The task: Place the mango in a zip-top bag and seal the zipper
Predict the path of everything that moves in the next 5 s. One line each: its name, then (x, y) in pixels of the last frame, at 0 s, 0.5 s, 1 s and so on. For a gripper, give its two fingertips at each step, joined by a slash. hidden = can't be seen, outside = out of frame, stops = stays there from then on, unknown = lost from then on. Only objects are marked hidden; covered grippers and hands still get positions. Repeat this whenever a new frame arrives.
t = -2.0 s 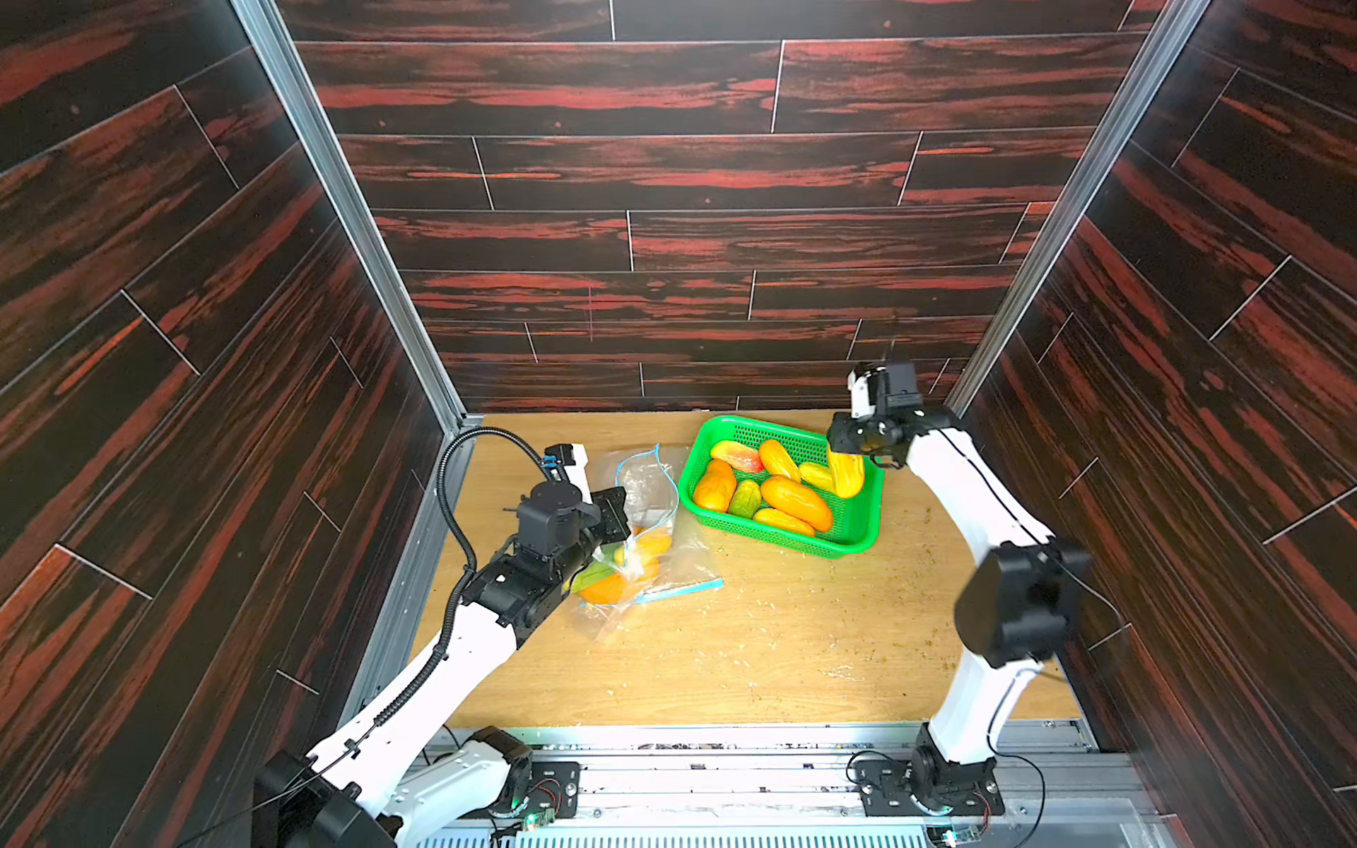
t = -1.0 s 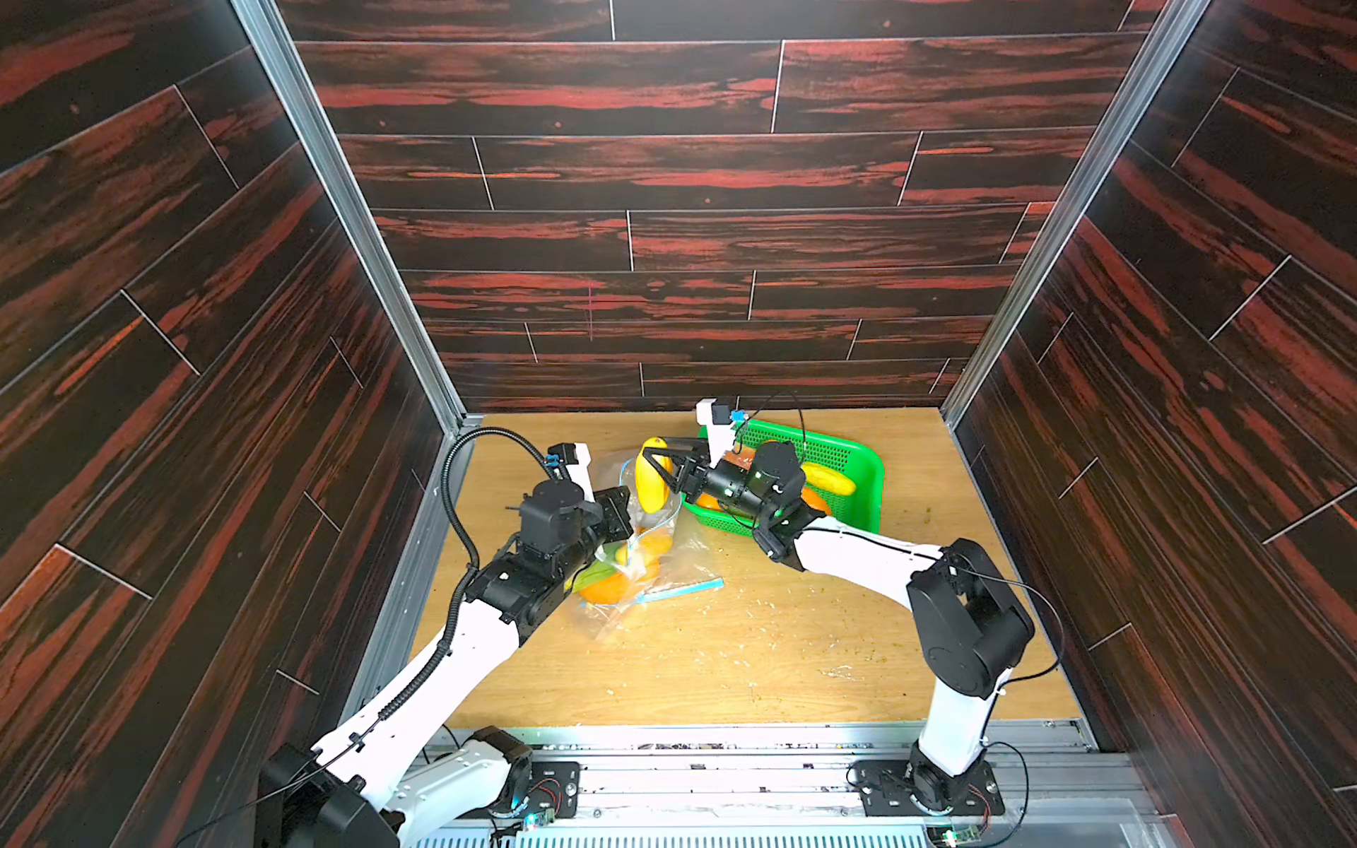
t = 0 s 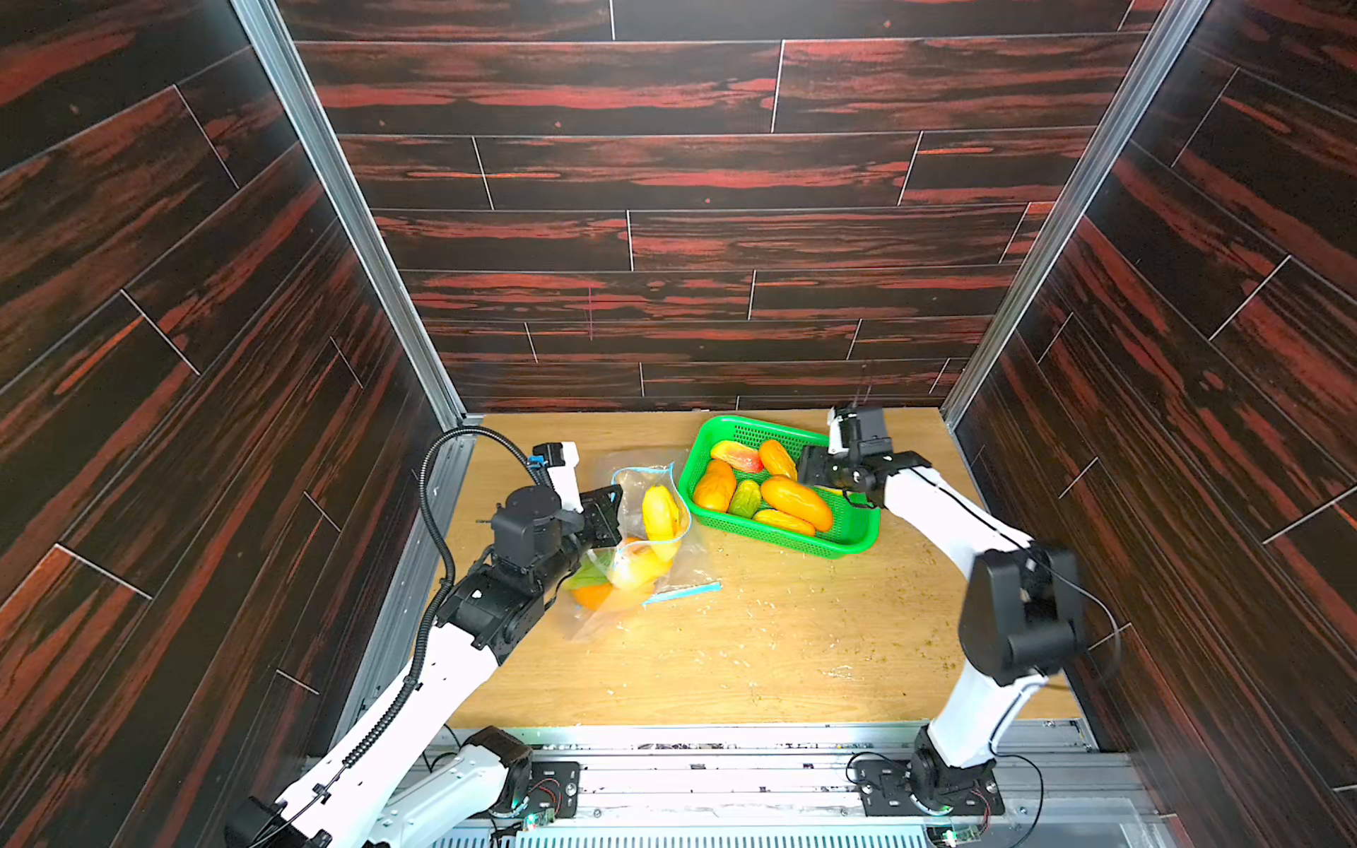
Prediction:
slim yellow mango: (827, 479) (827, 479) (830, 480) (832, 481) (833, 481) (832, 480) (831, 483) (831, 482) (811, 465) (786, 444) (761, 424)
robot's right gripper: (798, 464)/(833, 470) (794, 461)/(827, 466) (769, 450)/(801, 450) (763, 460)/(794, 456) (768, 468)/(801, 461) (789, 458)/(825, 452) (811, 479)/(844, 475) (813, 478)/(844, 474) (818, 479)/(833, 477) (821, 459)/(837, 459) (755, 425)/(766, 422)

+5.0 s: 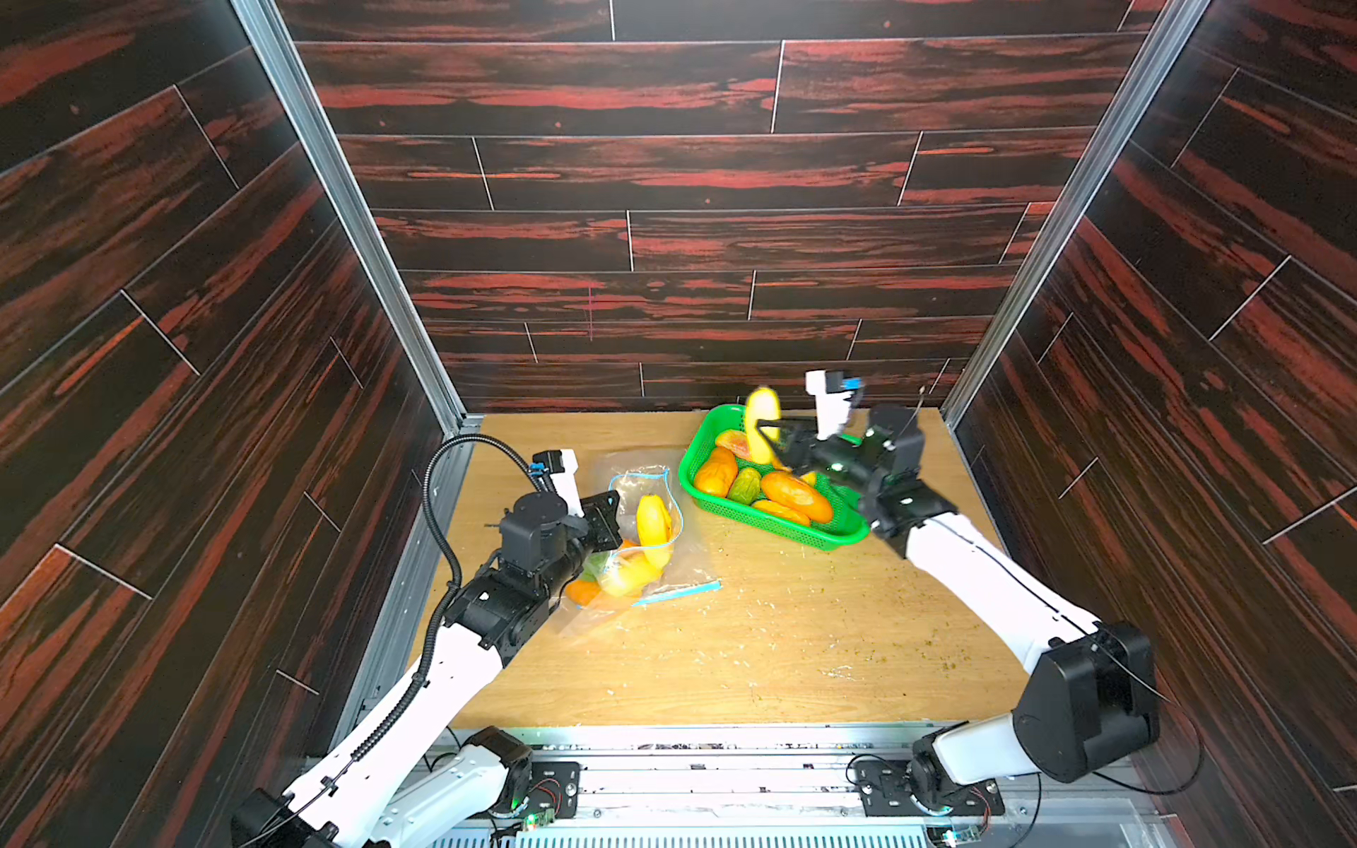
yellow mango: (653, 524) (662, 525) (667, 526) (666, 527) (662, 528) (659, 525) (665, 525) (675, 528) (685, 531) stops
slim yellow mango: (761, 424) (696, 461) (653, 494) (641, 520) (632, 530) (627, 526) (631, 528) (640, 536) (649, 544) stops
robot's left gripper: (616, 495)/(616, 495) (622, 492)/(622, 492) (623, 461)/(624, 461) (625, 483)/(626, 483) (615, 492)/(616, 492) (603, 500)/(604, 499) (634, 466)/(635, 465) (611, 489)/(612, 489) (620, 495)/(643, 485) (616, 525)/(657, 529) (631, 545)/(665, 558)
robot's right gripper: (755, 425)/(766, 422) (659, 470)/(665, 462) (647, 483)/(660, 465) (739, 440)/(769, 434) (784, 476)/(822, 472) (789, 487)/(827, 481) (781, 466)/(818, 454) (725, 499)/(750, 482) (702, 511)/(723, 493) stops

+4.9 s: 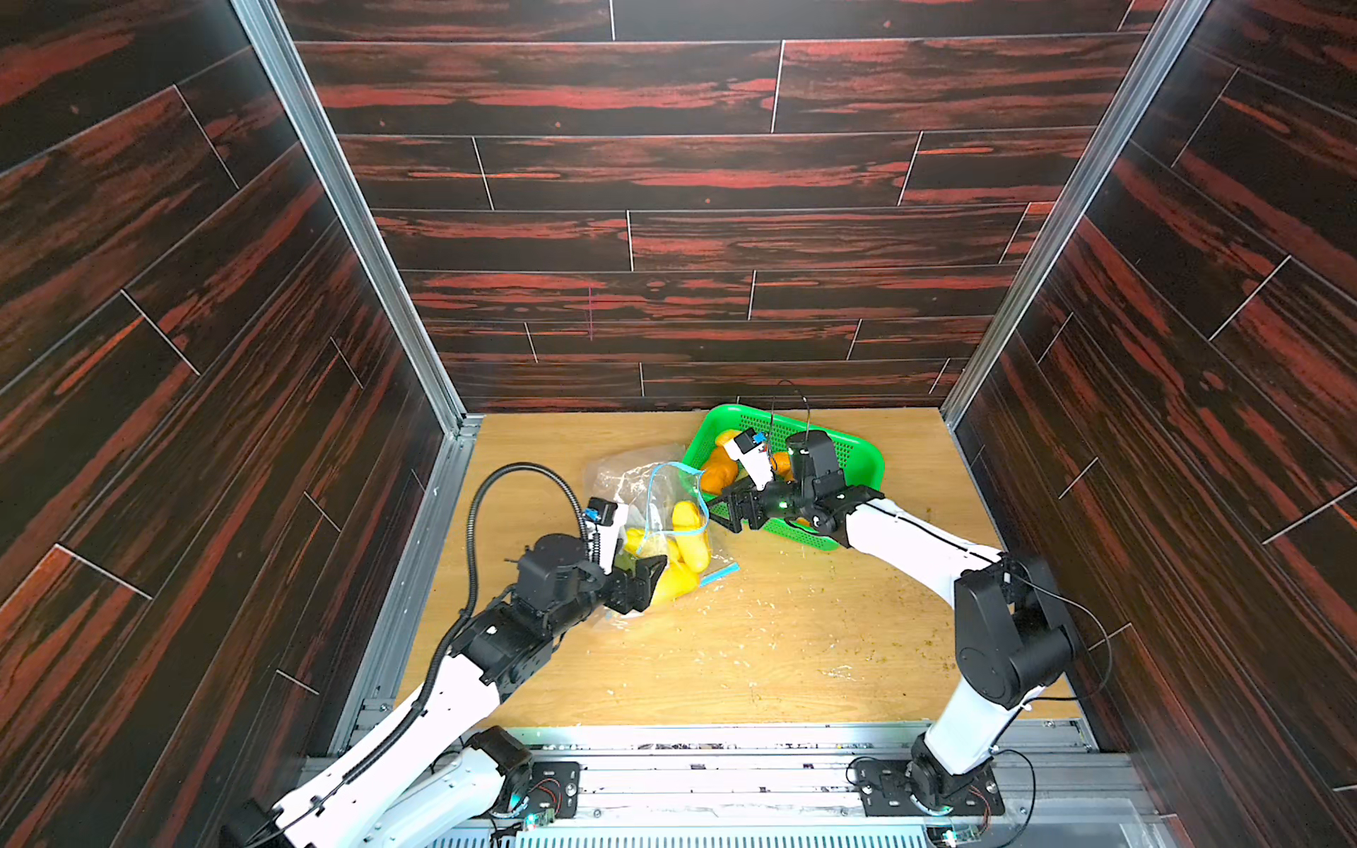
yellow mango: (689, 532) (687, 530) (678, 505) (702, 496) (725, 487) (736, 478) (717, 462) (709, 463) (741, 523) (745, 547) (746, 547)
slim yellow mango: (651, 545) (653, 545) (642, 515) (670, 511) (697, 507) (710, 503) (687, 484) (673, 483) (695, 538) stops
clear zip-top bag with mangoes: (651, 543) (651, 538) (645, 526) (672, 526) (700, 526) (714, 521) (690, 498) (678, 493) (708, 548) stops
clear bag with blue zipper: (655, 522) (655, 522) (655, 526) (652, 529) (649, 532) (645, 531) (637, 516) (630, 505) stops
robot's left gripper: (625, 544)/(666, 561) (647, 532)/(651, 533) (640, 480)/(641, 481) (686, 490)/(687, 490) (720, 453)/(720, 453) (712, 478)/(713, 478) (643, 474)/(643, 474) (694, 431)/(694, 432) (691, 495)/(691, 495) stops
robot's right gripper: (700, 509)/(721, 494) (702, 508)/(724, 492) (726, 499)/(749, 478) (746, 503)/(771, 477) (749, 495)/(775, 468) (718, 523)/(733, 504) (683, 524)/(698, 502) (736, 476)/(758, 449) (712, 477)/(720, 442) (697, 485)/(694, 452) (687, 483)/(686, 472)

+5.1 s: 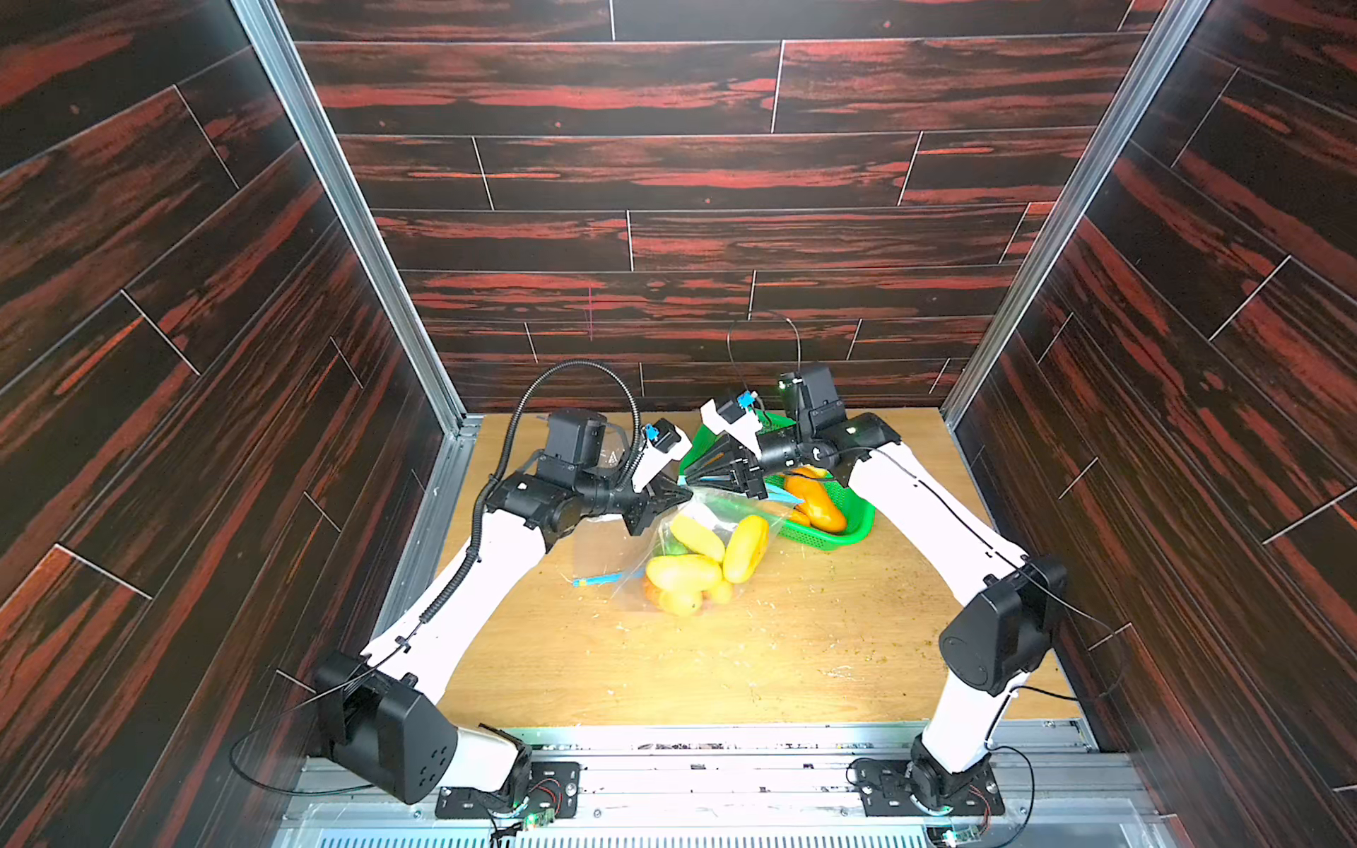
yellow mango: (746, 547) (744, 547) (741, 540) (735, 529) (720, 514) (651, 471) (560, 416) (511, 460) (557, 450) stops
slim yellow mango: (698, 536) (698, 536) (701, 521) (701, 505) (688, 490) (617, 461) (522, 428) hidden (543, 435) stops
clear zip-top bag with mangoes: (708, 551) (708, 551) (705, 534) (699, 515) (688, 500) (624, 466) (518, 449) (496, 475) (538, 443) stops
robot's left gripper: (691, 495)/(691, 496) (690, 491)/(691, 492) (687, 485)/(687, 485) (653, 453)/(653, 453) (642, 440)/(643, 440) (598, 398)/(599, 398) (475, 413)/(475, 412) (501, 409)/(501, 409) (498, 437)/(528, 410) (499, 486)/(532, 456) (534, 528)/(561, 501)
robot's right gripper: (687, 481)/(686, 474) (687, 483)/(686, 479) (704, 483)/(704, 480) (766, 485)/(767, 483) (776, 488)/(777, 486) (764, 494)/(777, 469) (694, 549)/(713, 507) (673, 587)/(685, 537) (658, 572)/(664, 536) (652, 569)/(653, 538) (650, 560)/(651, 540)

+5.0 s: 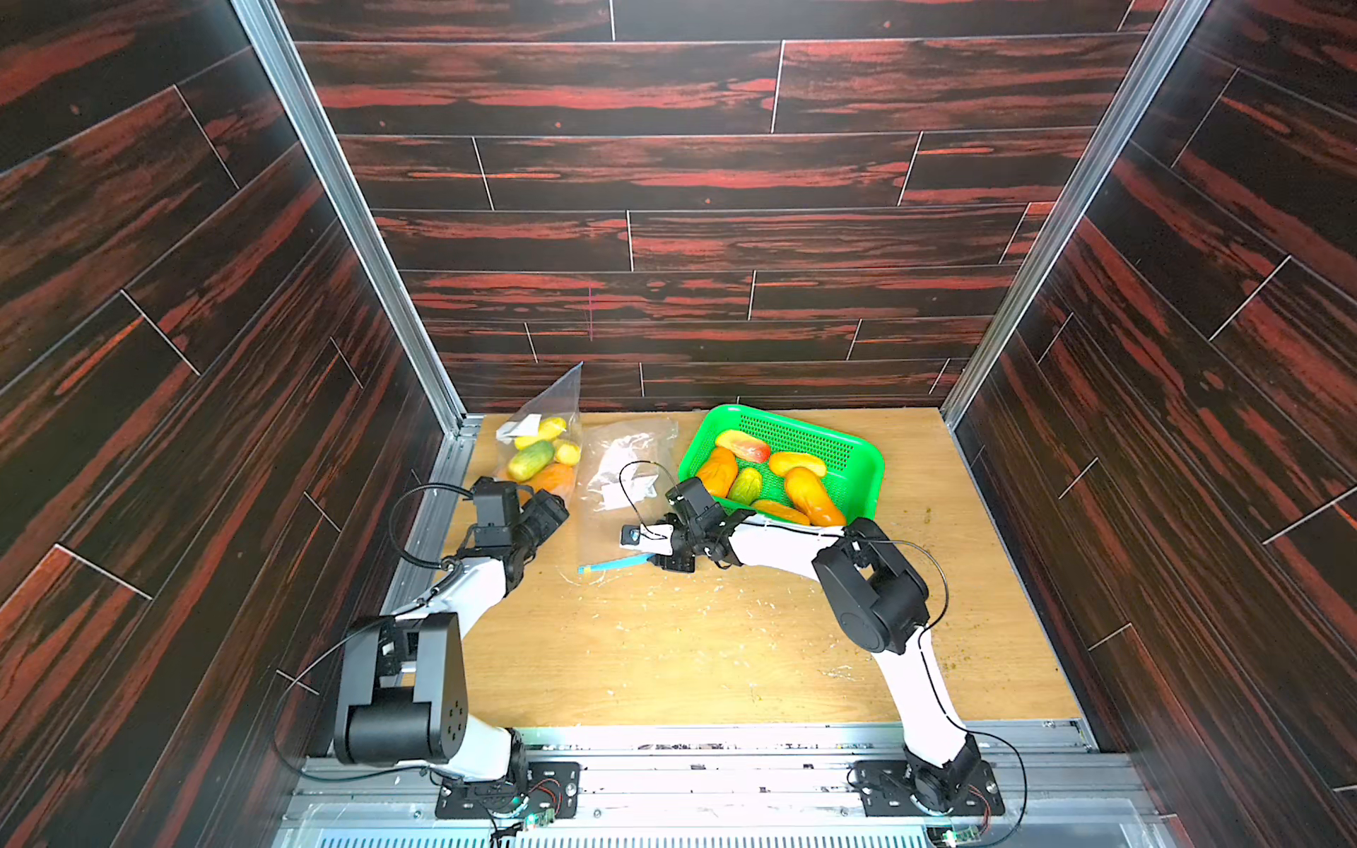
clear bag with blue zipper: (630, 496) (628, 483) (628, 477) (628, 471) (631, 459) (638, 444) stops
robot's left gripper: (534, 528)/(561, 501) (542, 532)/(568, 505) (544, 532)/(570, 506) (542, 531)/(570, 506) (544, 525)/(570, 501) (557, 488)/(584, 469) (614, 484)/(637, 467) (627, 472)/(629, 471) (587, 445)/(587, 445) (637, 484)/(638, 484) (651, 459)/(651, 459)
robot's right gripper: (650, 560)/(651, 540) (650, 543)/(651, 538) (652, 535)/(654, 522) (649, 527)/(650, 522) (654, 519)/(655, 518) (657, 465)/(658, 465) (654, 479)/(654, 479) (655, 478)/(656, 478) (674, 460)/(674, 460) (701, 477)/(710, 475) (773, 459)/(811, 455)

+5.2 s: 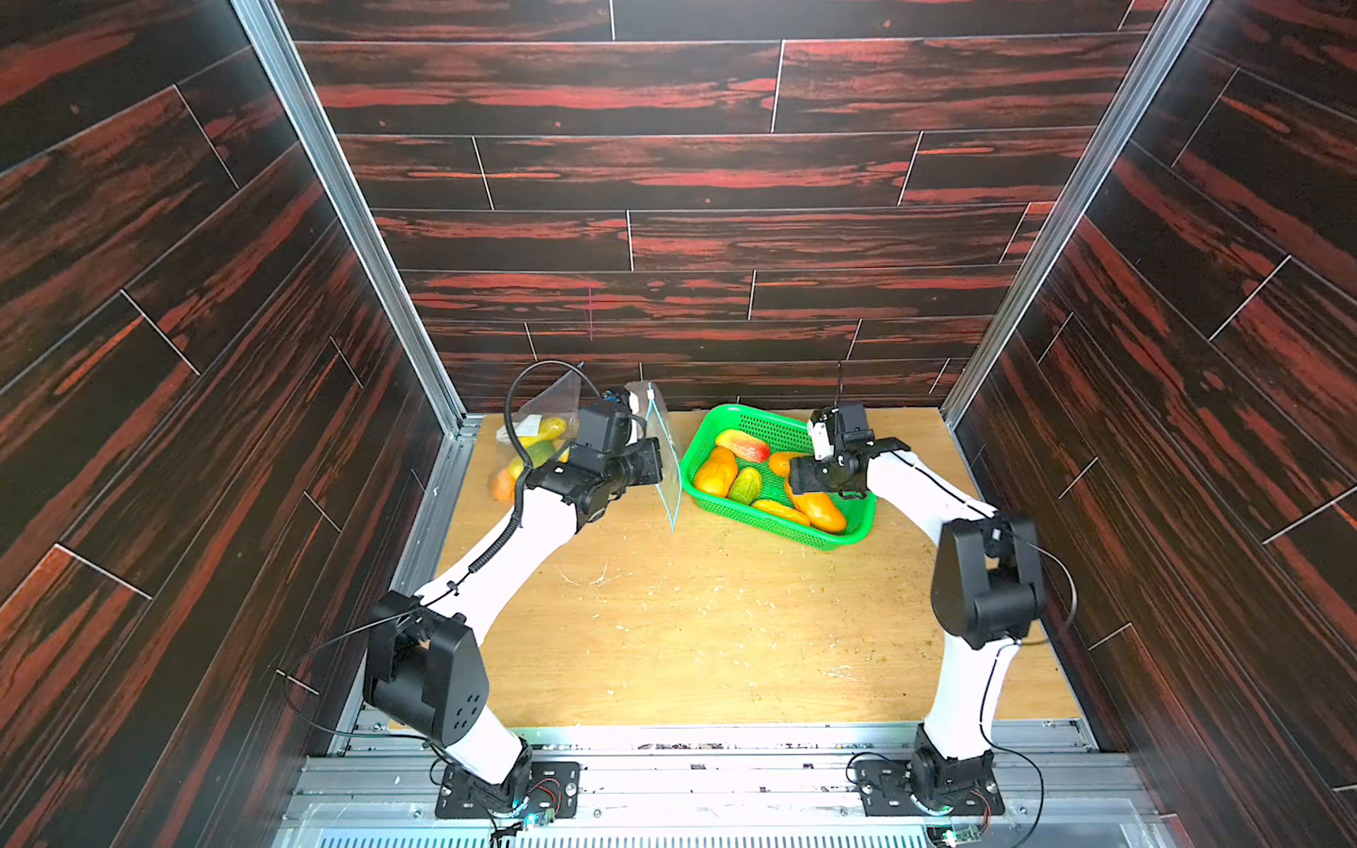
large orange-yellow mango: (814, 502) (817, 504) (822, 508) (811, 456) (775, 446) (727, 408) (708, 405) (704, 414) (709, 421) (712, 418) (700, 424)
robot's left gripper: (656, 455)/(656, 455) (668, 441)/(668, 441) (691, 454)/(692, 454) (686, 442)/(687, 442) (682, 437)/(683, 436) (683, 408)/(684, 407) (684, 405)/(684, 405) (686, 399)/(686, 398) (687, 397)/(687, 396) (683, 416)/(683, 415) (683, 419)/(683, 419)
robot's right gripper: (790, 480)/(828, 477) (790, 482)/(826, 479) (799, 488)/(817, 486) (797, 428)/(818, 425) (772, 434)/(788, 430) (723, 399)/(731, 379) (709, 396)/(716, 380) (704, 402)/(713, 390) (720, 396)/(729, 392) (722, 395)/(730, 392) (701, 407)/(710, 402)

